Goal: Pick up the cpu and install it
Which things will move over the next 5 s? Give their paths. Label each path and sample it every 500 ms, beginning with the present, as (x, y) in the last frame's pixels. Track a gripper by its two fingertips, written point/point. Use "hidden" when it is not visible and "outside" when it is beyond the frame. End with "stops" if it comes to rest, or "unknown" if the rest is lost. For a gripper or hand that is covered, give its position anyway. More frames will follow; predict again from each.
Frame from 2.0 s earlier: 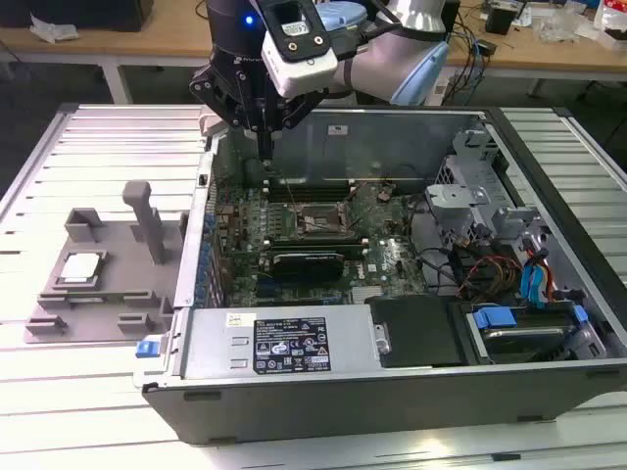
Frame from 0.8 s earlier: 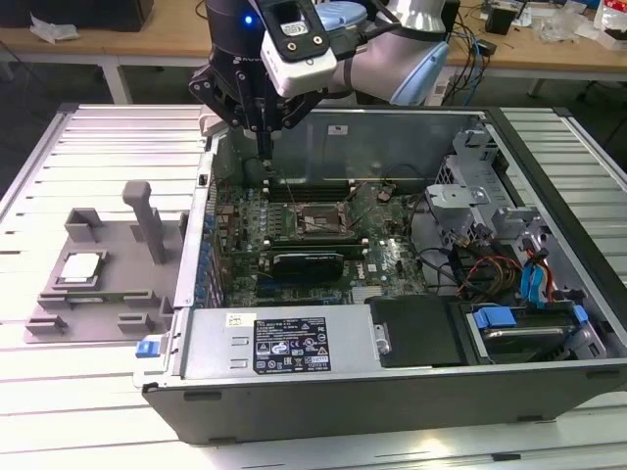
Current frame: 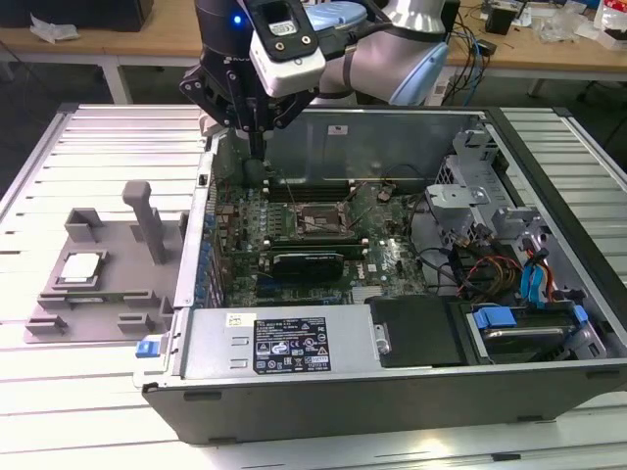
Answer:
gripper: (260, 160)/(259, 160) (255, 161)/(255, 161) (250, 161)/(249, 161) (246, 161)/(246, 161) (242, 161)/(241, 161) (236, 161)/(236, 161) (232, 161)/(232, 161) (222, 161)/(222, 161) (216, 161)/(215, 161) (210, 161)/(210, 161) (205, 161)/(205, 161)

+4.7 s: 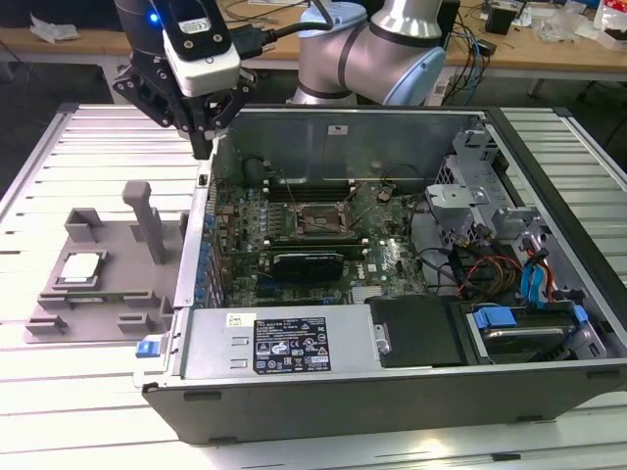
gripper: (208, 161)/(207, 161) (203, 161)/(202, 161) (197, 161)/(197, 161) (192, 162)/(191, 162) (186, 162)/(186, 162) (180, 162)/(179, 162) (168, 162)/(167, 162) (159, 162)/(159, 162) (152, 162)/(152, 162) (146, 162)/(145, 162) (139, 163)/(138, 163)

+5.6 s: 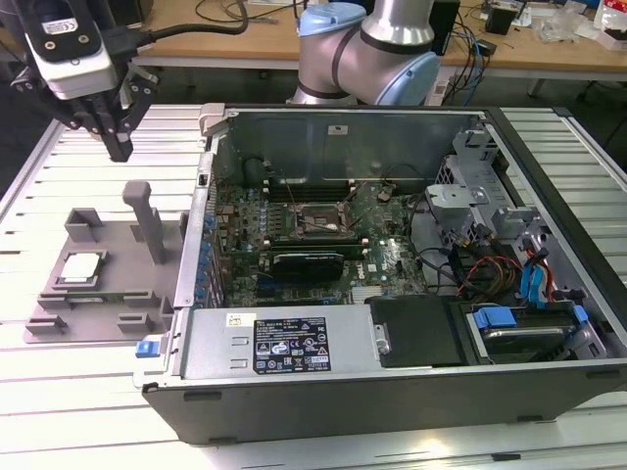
gripper: (125, 165)/(124, 165) (108, 171)/(108, 171) (92, 179)/(92, 179) (86, 185)/(86, 185) (84, 192)/(83, 192) (85, 198)/(84, 198) stops

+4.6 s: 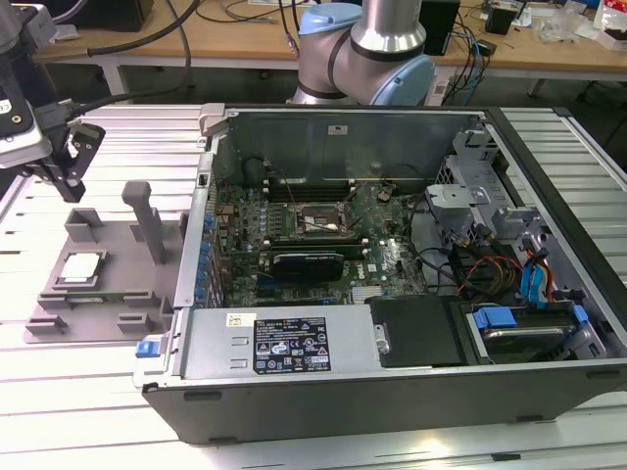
gripper: (84, 203)/(83, 203) (83, 203)/(83, 203) (80, 205)/(80, 205) (78, 206)/(78, 206) (77, 208)/(76, 208) (74, 209)/(73, 209) (70, 211)/(69, 211) (69, 218)/(68, 218) (68, 224)/(68, 224) (69, 229)/(68, 229) (70, 234)/(70, 234)

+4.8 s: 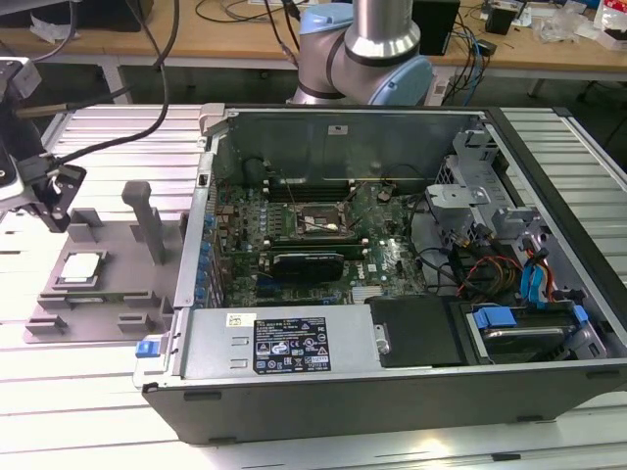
gripper: (70, 233)/(69, 233) (71, 240)/(70, 240) (72, 251)/(72, 251) (76, 256)/(75, 256) (76, 259)/(75, 259) (76, 259)/(75, 259) (91, 258)/(59, 259) (97, 257)/(51, 257) (100, 262)/(54, 262) (104, 266)/(58, 267) (107, 267)/(62, 267)

